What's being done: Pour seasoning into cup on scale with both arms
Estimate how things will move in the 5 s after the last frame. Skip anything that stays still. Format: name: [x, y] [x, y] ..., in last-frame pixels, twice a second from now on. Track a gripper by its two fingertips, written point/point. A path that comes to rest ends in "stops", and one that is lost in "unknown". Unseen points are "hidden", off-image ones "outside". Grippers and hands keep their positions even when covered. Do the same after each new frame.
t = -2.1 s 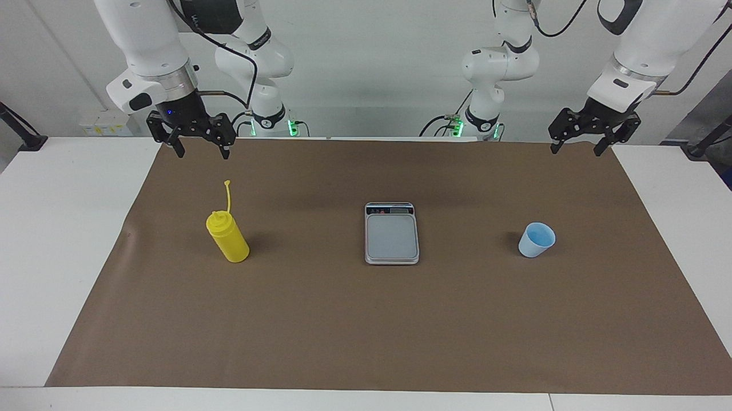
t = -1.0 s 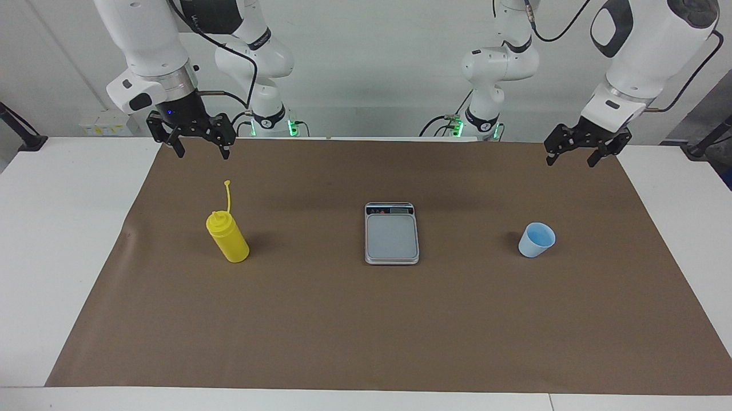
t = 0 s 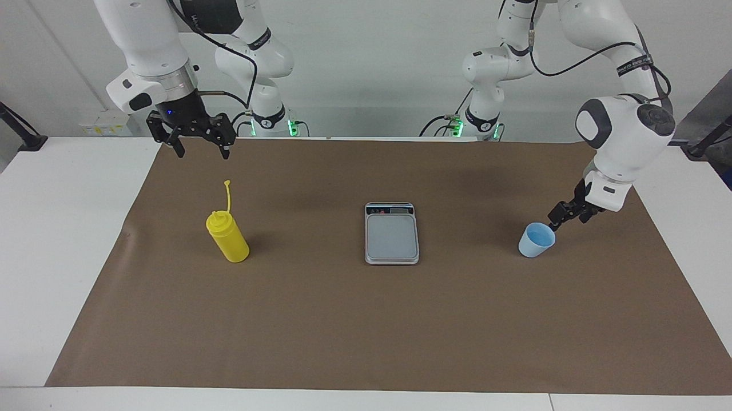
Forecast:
light blue cup: [536, 240] [536, 240] [538, 238] [544, 232] [520, 226] [490, 221] [459, 217] [418, 220] [400, 224] stops
robot's left gripper: [550, 231]/[577, 223] [536, 237]/[562, 230] [541, 237]/[550, 235] [558, 231]/[559, 231] [534, 224]/[535, 224] [497, 221]/[498, 221] [448, 213]/[450, 213] [423, 223]/[424, 223] [410, 224]/[411, 224] stops

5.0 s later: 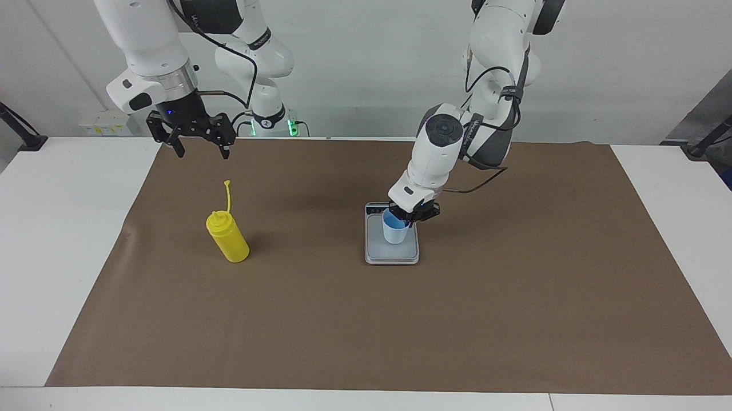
robot's left gripper: [407, 227]/[408, 227] [406, 229]/[407, 229] [395, 228]/[419, 230] [421, 215]/[456, 216] [506, 194]/[545, 197] [543, 176]/[583, 180] [548, 160]/[589, 163] [561, 151]/[603, 154] [559, 151]/[600, 154] [563, 149]/[605, 152] [568, 149]/[609, 151]
robot's right gripper: [183, 154]/[225, 156] [183, 154]/[225, 156] [183, 154]/[225, 156] [183, 154]/[225, 156] [183, 154]/[225, 156] [183, 154]/[225, 156] [183, 154]/[225, 156] [179, 156]/[220, 158] [170, 175]/[209, 168] [176, 198]/[209, 181] [199, 217]/[224, 195]

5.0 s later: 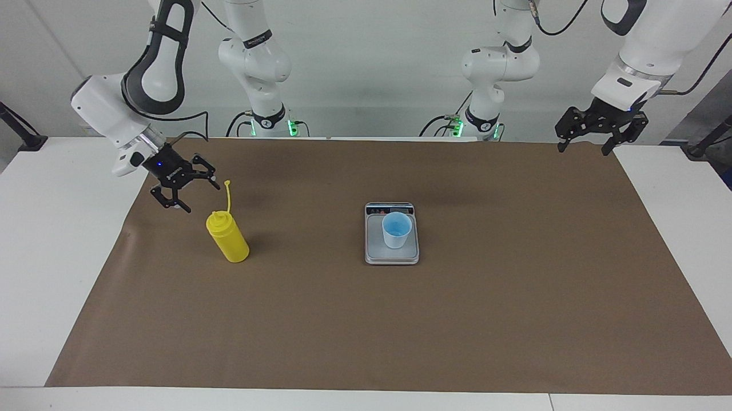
yellow squeeze bottle: [228, 235] [228, 235] [228, 235] [229, 236] [227, 238] [228, 239] [229, 239] [226, 241] [219, 238] [210, 235] [234, 229]
robot's right gripper: [197, 216]/[222, 194] [209, 227]/[233, 205] [213, 236]/[238, 214] [220, 244]/[245, 222] [215, 252]/[241, 230] [213, 257]/[241, 235] [225, 257]/[250, 235] [229, 258]/[244, 245] [214, 259]/[229, 244] [212, 252]/[227, 237] [234, 247]/[247, 234]

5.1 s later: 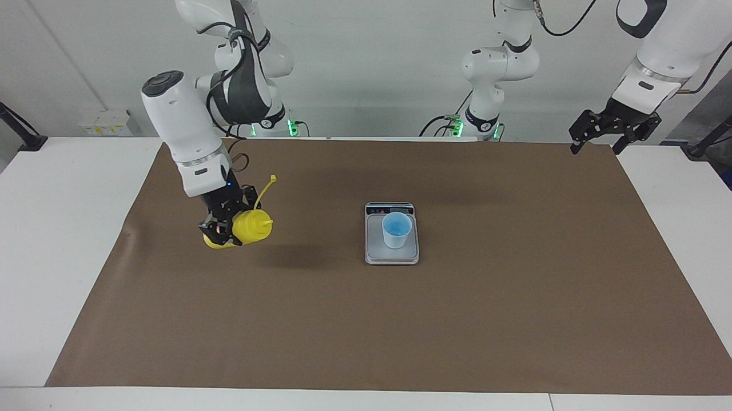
yellow squeeze bottle: [240, 227] [278, 224] [314, 223] [333, 230] [346, 234] [351, 236] [352, 236] [351, 238] [349, 240] [344, 237] [337, 233]
robot's right gripper: [239, 246]/[251, 233] [273, 241]/[281, 229] [322, 239]/[321, 229] [340, 245]/[334, 236] [353, 250]/[346, 241] [358, 250]/[351, 242] [357, 253]/[348, 246] [357, 254]/[348, 246] [356, 254]/[348, 246] [355, 255]/[347, 247] [342, 250]/[337, 241]

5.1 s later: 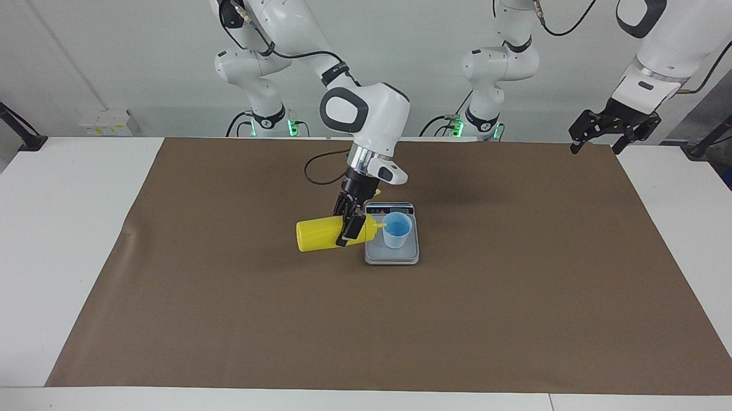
yellow squeeze bottle: [335, 232] [311, 224] [293, 206] [265, 199] [266, 210] [259, 216] [254, 217] [251, 220] [248, 224] [245, 226] [239, 226]
robot's right gripper: [339, 247]/[335, 239] [311, 241]/[314, 230] [294, 224]/[303, 211] [265, 217]/[274, 202] [274, 229]/[283, 214] [263, 233]/[272, 219] [260, 233]/[269, 219] [257, 236]/[266, 223] [255, 238]/[264, 225] [244, 242]/[262, 218] [228, 240]/[245, 216]

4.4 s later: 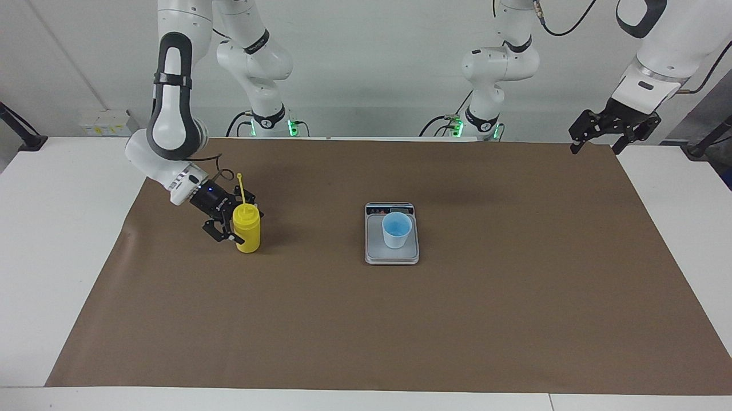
robot's right gripper: [245, 242]/[262, 218] [231, 240]/[248, 217] [207, 234]/[221, 211] [179, 228]/[195, 204] [192, 218]/[215, 193] [204, 207]/[236, 183] [214, 187]/[253, 172] [221, 169]/[263, 163] [218, 166]/[259, 165] [212, 164]/[251, 165] [204, 165]/[245, 165]

